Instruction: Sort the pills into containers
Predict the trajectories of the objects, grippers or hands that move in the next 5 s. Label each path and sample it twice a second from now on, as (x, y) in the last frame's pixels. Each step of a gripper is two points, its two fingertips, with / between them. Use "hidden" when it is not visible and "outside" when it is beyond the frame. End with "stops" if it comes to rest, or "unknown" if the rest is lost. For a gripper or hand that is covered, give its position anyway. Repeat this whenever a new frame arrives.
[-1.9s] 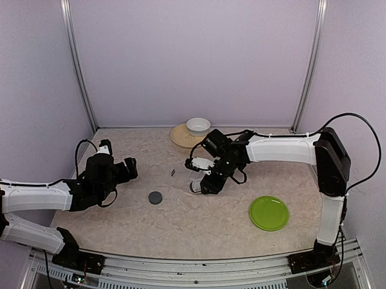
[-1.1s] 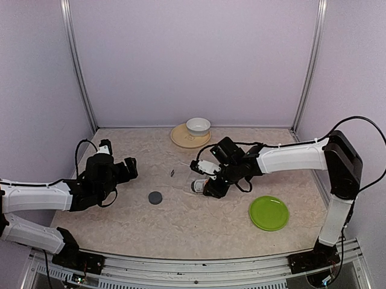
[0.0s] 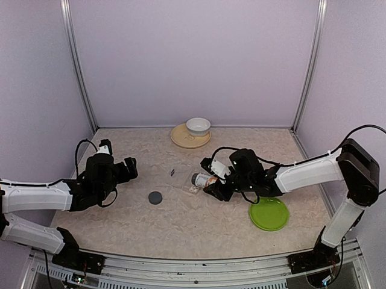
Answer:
pill bottle with white and orange label: (206, 181) (211, 175) (215, 174) (214, 195) (211, 192) (204, 184) (216, 185) (238, 188) (252, 190) (252, 192) (251, 188)
robot's left gripper: (113, 166)/(134, 160) (113, 166)/(134, 160) (113, 166)/(134, 160) (113, 166)/(134, 160) (113, 166)/(134, 160) (113, 166)/(134, 160) (113, 166)/(135, 160) (114, 169)/(136, 164) (116, 171)/(138, 166) (116, 171)/(138, 166) (119, 172)/(141, 167)
robot's right gripper: (206, 189)/(212, 179) (208, 182)/(215, 172) (212, 181)/(217, 168) (212, 207)/(211, 191) (216, 204)/(203, 191) (212, 195)/(197, 187) (212, 190)/(199, 185) (260, 195)/(242, 180) (255, 202)/(244, 187) (252, 207)/(247, 190) (249, 196)/(249, 178)

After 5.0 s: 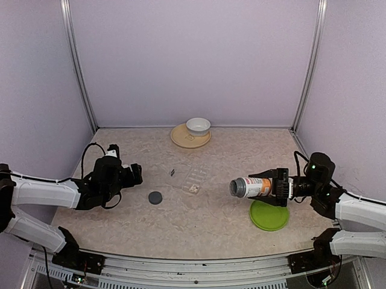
pill bottle with white and orange label: (252, 187) (241, 193) (228, 191) (223, 189) (219, 186) (216, 185) (218, 185) (222, 187) stops
robot's left gripper: (118, 171)/(140, 167) (156, 164)/(177, 166) (182, 174)/(204, 181) (191, 177)/(211, 186) (185, 175)/(206, 183) (181, 177)/(202, 184) (179, 172)/(198, 181) (191, 176)/(200, 188) (199, 180)/(208, 191) (205, 182)/(213, 191) (209, 186)/(214, 192)
robot's right gripper: (249, 196)/(249, 178) (240, 202)/(240, 184) (225, 201)/(225, 183) (221, 198)/(221, 180) (217, 194)/(216, 177) (214, 195)/(214, 178) (217, 193)/(218, 176) (220, 195)/(221, 179) (221, 200)/(220, 183) (220, 199)/(219, 182) (219, 197)/(219, 180)

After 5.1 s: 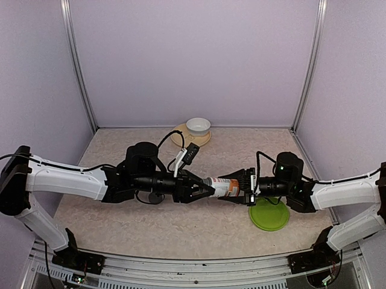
pill bottle with white and orange label: (222, 187) (221, 186) (220, 182) (220, 183) (220, 183) (222, 193) (234, 203) (250, 205) (252, 197) (250, 196) (249, 201)
robot's left gripper: (209, 186)/(213, 191) (207, 186)/(212, 190) (205, 182)/(212, 186) (204, 182)/(212, 186) (203, 183)/(211, 186) (196, 178)/(212, 183) (158, 171)/(177, 172) (135, 183)/(155, 182) (140, 190)/(161, 190) (146, 191)/(165, 192) (147, 195)/(162, 198)
robot's right gripper: (218, 197)/(218, 180) (217, 196)/(217, 179) (213, 194)/(214, 176) (213, 196)/(214, 176) (212, 194)/(213, 177) (215, 200)/(215, 183) (226, 205)/(227, 187) (244, 210)/(248, 191) (248, 201)/(253, 183) (244, 202)/(248, 183) (244, 206)/(248, 188)

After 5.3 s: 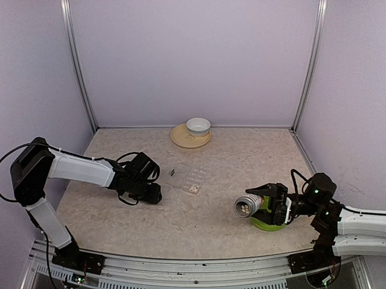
pill bottle with white and orange label: (249, 205) (253, 208) (255, 202) (254, 189) (248, 177) (240, 159) (233, 157) (229, 158) (228, 158) stops
dark grey bottle cap: hidden hidden (158, 198) (161, 192) (171, 166) (189, 150) (206, 140) (214, 147) (215, 147) (215, 148) (216, 151)
robot's left gripper: (149, 196)/(160, 198) (150, 197)/(161, 199) (154, 194)/(165, 196) (154, 193)/(165, 194) (164, 162)/(174, 162) (185, 151)/(194, 150) (201, 138)/(211, 137) (209, 146)/(219, 145) (209, 147)/(219, 145) (210, 149)/(220, 147) (211, 151)/(219, 148)
robot's right gripper: (244, 211)/(247, 192) (248, 219)/(249, 201) (251, 201)/(253, 183) (249, 193)/(251, 175) (243, 188)/(245, 169) (235, 169)/(237, 153) (229, 169)/(233, 156) (224, 170)/(228, 158) stops

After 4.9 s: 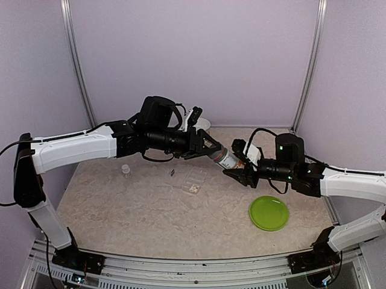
pill bottle with white and orange label: (229, 161) (225, 164) (223, 167) (221, 170) (224, 161) (224, 159) (224, 159) (224, 160) (223, 166) (221, 167) (220, 160)
dark grey bottle cap: (216, 151) (215, 154) (212, 156) (209, 158) (213, 151) (213, 151) (213, 151) (213, 152) (212, 157) (210, 155) (209, 147)
robot's left gripper: (210, 151)/(219, 148) (211, 154)/(218, 155) (211, 154)/(212, 161) (206, 155)/(203, 173) (194, 144)/(204, 146) (198, 151)/(211, 143) (205, 154)/(218, 146) (211, 155)/(219, 150) (212, 158)/(217, 157) (213, 154)/(211, 159) (205, 142)/(207, 141)
robot's right gripper: (224, 171)/(229, 157) (221, 176)/(226, 163) (221, 181)/(222, 171) (220, 182)/(218, 173) (221, 173)/(225, 161) (221, 172)/(227, 159) (222, 171)/(228, 158) (221, 172)/(228, 159) (220, 178)/(226, 166) (218, 180)/(219, 170) (218, 169)/(223, 159)

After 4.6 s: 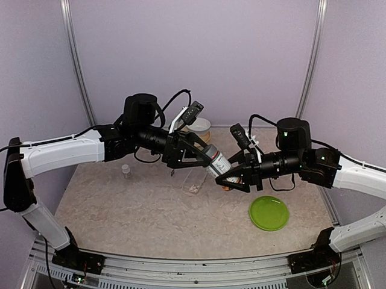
pill bottle with white and orange label: (221, 167) (219, 157) (217, 154) (210, 154) (214, 150) (219, 146) (215, 148) (210, 150) (205, 153) (210, 150) (212, 151)
dark grey bottle cap: (209, 155) (209, 144) (208, 141) (202, 142) (207, 137) (211, 133) (207, 135) (201, 137) (196, 140) (202, 138) (203, 139)
robot's left gripper: (214, 154)/(209, 161) (207, 139)/(213, 137) (206, 137)/(217, 133) (207, 139)/(218, 136) (205, 131)/(214, 127) (200, 126)/(209, 119) (201, 130)/(211, 123) (200, 131)/(212, 124) (200, 131)/(211, 123) (197, 136)/(211, 127) (195, 140)/(210, 129)
robot's right gripper: (217, 180)/(218, 170) (216, 166)/(222, 156) (214, 161)/(222, 152) (200, 166)/(208, 157) (207, 164)/(215, 154) (213, 158)/(222, 150) (209, 158)/(218, 149) (204, 160)/(213, 151) (197, 165)/(205, 155) (209, 155)/(218, 146) (208, 162)/(218, 152)

